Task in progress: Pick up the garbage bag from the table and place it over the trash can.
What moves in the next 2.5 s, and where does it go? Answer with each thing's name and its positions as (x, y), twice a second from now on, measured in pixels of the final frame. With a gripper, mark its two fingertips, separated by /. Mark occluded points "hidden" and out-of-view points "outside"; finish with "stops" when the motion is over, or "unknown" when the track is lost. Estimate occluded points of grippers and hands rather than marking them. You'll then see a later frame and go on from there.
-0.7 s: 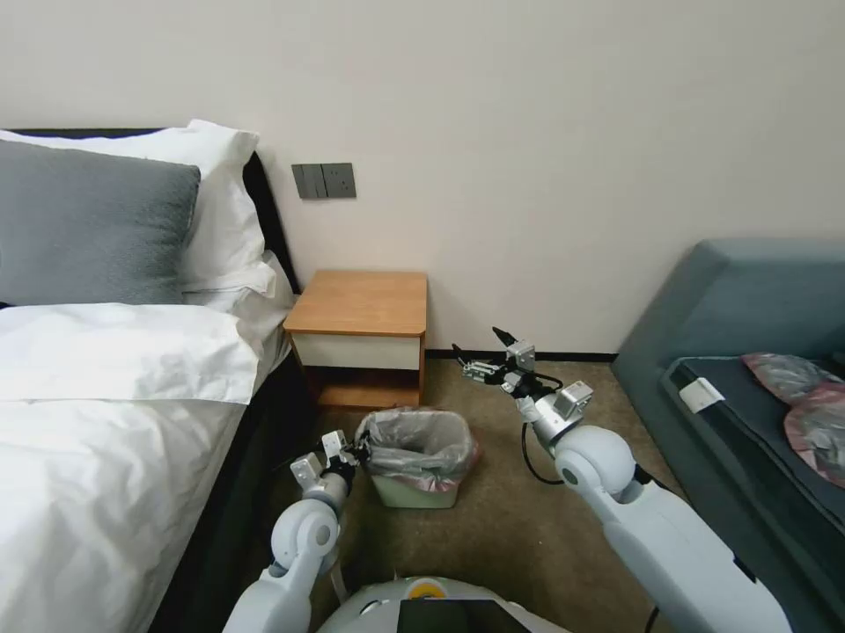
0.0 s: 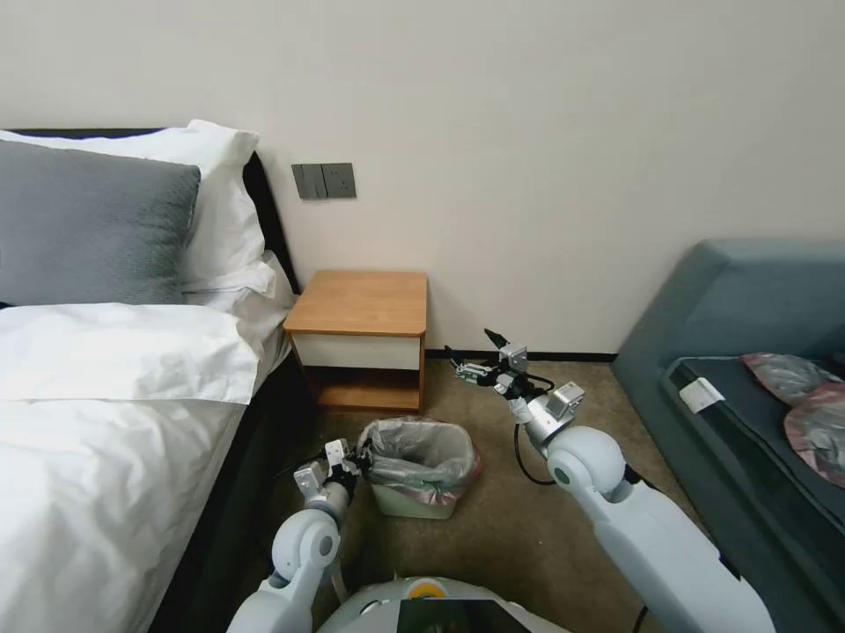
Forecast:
robot's left gripper: (366, 440)/(370, 439) (357, 449)/(379, 441) (330, 443)/(367, 434) (328, 411)/(367, 414) stops
robot's right gripper: (485, 331)/(446, 347) (482, 329)/(443, 345) (493, 367)/(452, 374) (496, 401)/(453, 407) (506, 407)/(462, 412) (506, 407)/(462, 411)

